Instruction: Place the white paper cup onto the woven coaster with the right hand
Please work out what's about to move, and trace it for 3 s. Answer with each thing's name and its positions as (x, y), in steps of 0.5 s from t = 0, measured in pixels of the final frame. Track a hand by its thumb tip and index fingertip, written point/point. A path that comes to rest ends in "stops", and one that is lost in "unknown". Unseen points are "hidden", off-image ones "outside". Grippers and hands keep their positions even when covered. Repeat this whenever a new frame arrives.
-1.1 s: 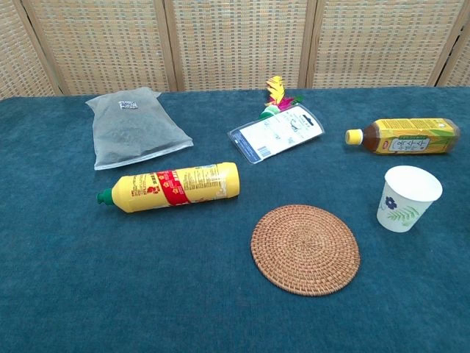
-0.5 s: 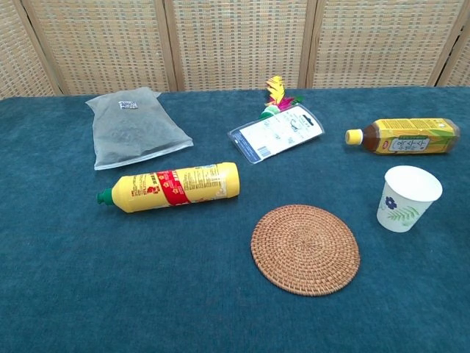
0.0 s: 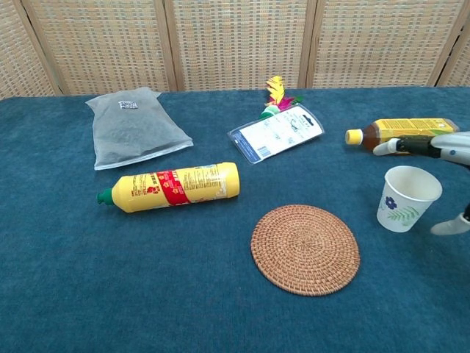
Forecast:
white paper cup: (408, 199) (409, 195) (370, 193) (332, 203) (314, 220) (311, 223) (311, 223)
right robot hand: (433, 230)/(375, 152) (416, 213)/(378, 165) (374, 203)/(345, 171) (342, 215)/(298, 171) (333, 234)/(268, 170) (381, 205)/(308, 129) outside

